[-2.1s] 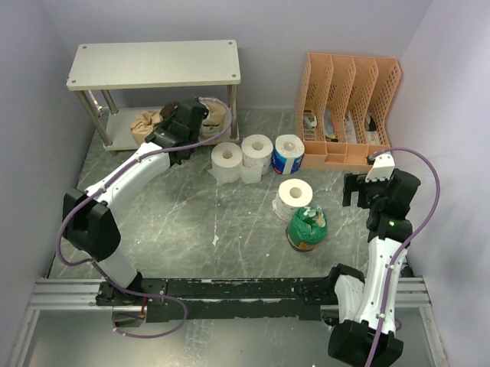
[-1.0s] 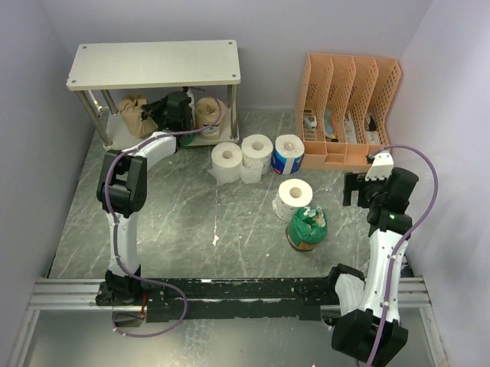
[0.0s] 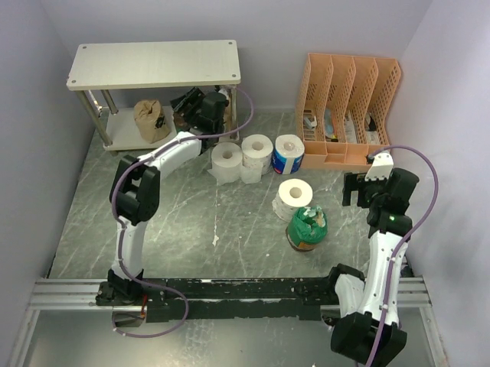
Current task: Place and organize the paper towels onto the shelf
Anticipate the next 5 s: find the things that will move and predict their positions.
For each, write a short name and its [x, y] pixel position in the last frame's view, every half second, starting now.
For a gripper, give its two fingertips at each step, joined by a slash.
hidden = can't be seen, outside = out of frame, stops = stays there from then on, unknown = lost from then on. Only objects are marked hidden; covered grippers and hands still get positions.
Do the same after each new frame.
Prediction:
green wrapped roll: [307, 229] [307, 229] [307, 229] [307, 229] [309, 229] [310, 229] [310, 229] [311, 228] [314, 228] [310, 227] [272, 217]
white patterned paper roll: [292, 200] [292, 200] [292, 200] [292, 200] [292, 200] [292, 200] [292, 200] [292, 200] [292, 200] [291, 199] [281, 192]
left gripper: [178, 115]/[171, 102] [223, 174]/[234, 158] [273, 222]/[292, 204] [291, 243]/[315, 210] [291, 245]/[321, 209] [287, 245]/[324, 211] [284, 244]/[323, 214] [291, 243]/[323, 216] [301, 239]/[324, 220] [298, 238]/[319, 219] [261, 231]/[277, 205]

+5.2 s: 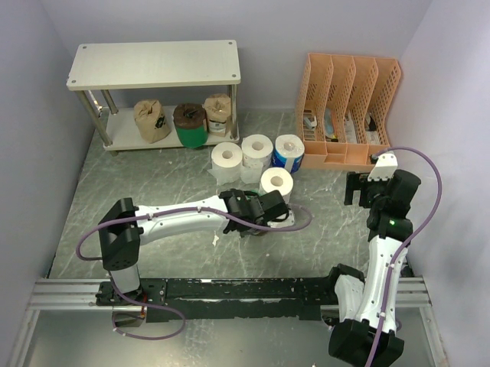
brown paper-wrapped roll: [152, 121] [152, 121] [152, 121] [152, 121] [152, 121] [152, 121] [151, 120] [145, 116] [136, 110] stops
green wrapped roll: [253, 212] [252, 213] hidden [250, 210] [247, 203] [222, 182] [183, 149] [163, 124] [156, 119] stops
green roll with brown top: [190, 125] [190, 125] [190, 125] [190, 125] [190, 125] [190, 125] [190, 124] [191, 117] stops
left gripper: [243, 228]/[257, 199] [240, 237]/[252, 193] [244, 231]/[255, 192] [242, 222]/[254, 194] [240, 213]/[251, 191] [216, 192]/[225, 170] [178, 157]/[184, 137] [157, 130]/[165, 114] [153, 126]/[163, 111] [163, 134]/[180, 116] [171, 140]/[190, 119]

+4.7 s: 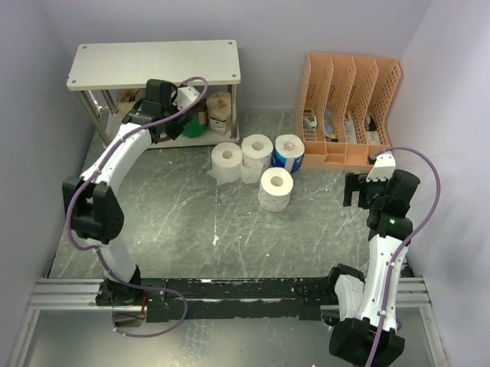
left gripper: [167, 138]/[188, 119] [179, 144]/[194, 124] [207, 164]/[209, 150] [231, 171]/[219, 156] [237, 165]/[217, 140] [228, 164]/[212, 139] [228, 161]/[211, 141] [226, 161]/[212, 147] [225, 158]/[213, 153] [224, 155]/[214, 156] [223, 155]/[216, 157]

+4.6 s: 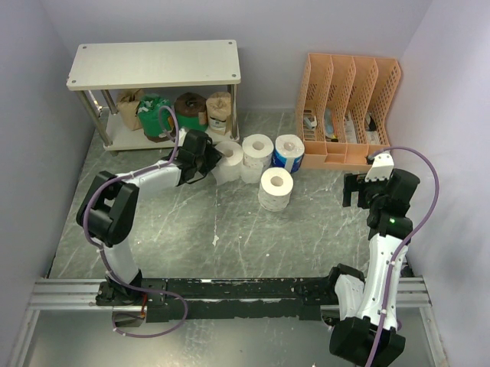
plain white paper roll: [227, 161] [229, 159] [224, 158] [208, 144] [179, 99] [157, 66] [127, 49] [87, 50] [81, 50] stops
left gripper: [224, 155]/[214, 157] [223, 155]/[216, 157] [217, 155]/[211, 158] [200, 141]/[194, 145] [170, 98]/[162, 103] [148, 66]/[139, 73] [118, 49]/[110, 57] [78, 49]/[73, 59] [72, 38]/[66, 63] [132, 67]/[124, 83] [210, 113]/[201, 109]

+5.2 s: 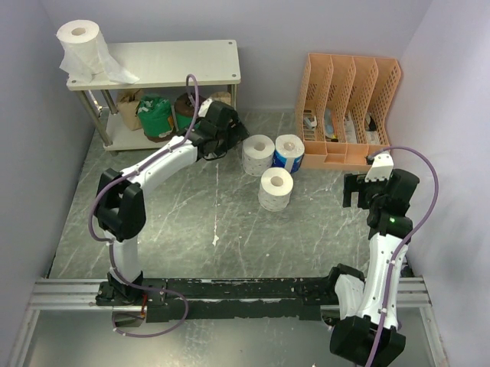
white patterned paper roll: [258, 155] [258, 155] [258, 155] [260, 155] [249, 127] [198, 75] [157, 62] [131, 60] [131, 56] stops
left gripper: [248, 135]/[238, 122] [251, 142]/[243, 131] [256, 146]/[246, 142] [255, 148]/[248, 151] [242, 125]/[234, 130] [192, 77]/[184, 87] [154, 65]/[147, 75] [126, 60]/[122, 70] [125, 52]/[116, 75] [196, 99]/[180, 100] [261, 157]/[243, 131]

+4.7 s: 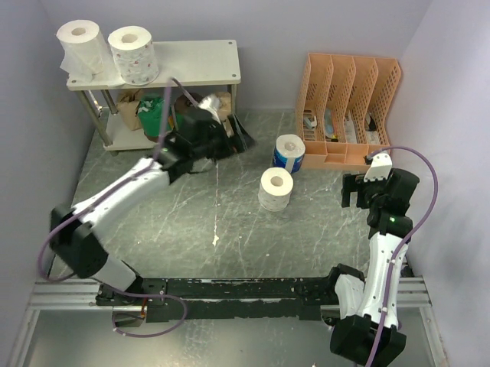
white patterned paper roll: [276, 189] [276, 189] [277, 189] [277, 172] [276, 129] [251, 88] [208, 47] [184, 42] [173, 51] [177, 52] [173, 42]
left gripper: [253, 144]/[234, 117] [268, 170]/[251, 144] [276, 178]/[262, 161] [271, 163]/[263, 163] [266, 123]/[258, 127] [243, 87]/[238, 96] [205, 54]/[207, 67] [184, 49]/[186, 61] [173, 56]/[175, 66] [177, 57]/[178, 67] [169, 35]/[171, 58]

